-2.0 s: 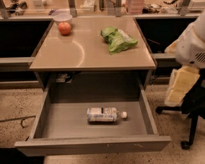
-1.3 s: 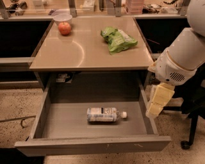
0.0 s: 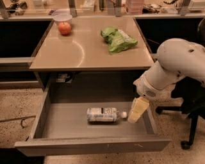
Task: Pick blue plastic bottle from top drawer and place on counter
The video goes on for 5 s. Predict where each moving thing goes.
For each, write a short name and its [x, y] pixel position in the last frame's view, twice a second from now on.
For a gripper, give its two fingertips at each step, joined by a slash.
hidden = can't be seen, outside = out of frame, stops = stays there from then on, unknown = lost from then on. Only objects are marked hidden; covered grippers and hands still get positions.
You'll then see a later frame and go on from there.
robot gripper with yellow fingers: [131, 121]/[134, 83] [125, 120]/[129, 84] [120, 119]/[126, 85] [119, 119]/[124, 85] [113, 122]/[119, 88] [110, 122]/[117, 89] [111, 121]/[119, 90] [111, 121]/[120, 91] [109, 123]/[118, 93] [107, 124]/[115, 94] [107, 122]/[113, 97]

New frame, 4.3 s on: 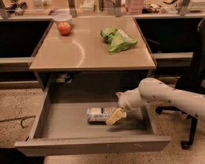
plastic bottle with blue and white label: [106, 115] [106, 115] [106, 114] [106, 111] [107, 106] [108, 96] [108, 92] [107, 74] [106, 62] [105, 54] [103, 46]
robot gripper with yellow fingers: [108, 123]/[116, 94] [107, 123]/[114, 96] [106, 121]/[112, 100] [107, 118]/[111, 102] [108, 113]/[111, 99] [110, 104]/[112, 88] [110, 99]/[112, 84] [108, 82]/[111, 65] [108, 70]/[111, 54] [105, 62]/[109, 47] [103, 53]/[107, 39]

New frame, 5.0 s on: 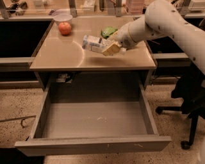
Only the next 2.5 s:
plastic bottle with blue and white label: [103, 46] [97, 47] [92, 52] stops
robot gripper with yellow fingers: [103, 53]/[107, 39] [98, 54]/[102, 41] [94, 57]/[97, 45] [93, 58]/[96, 46] [94, 59]/[97, 46] [94, 60]/[98, 46]

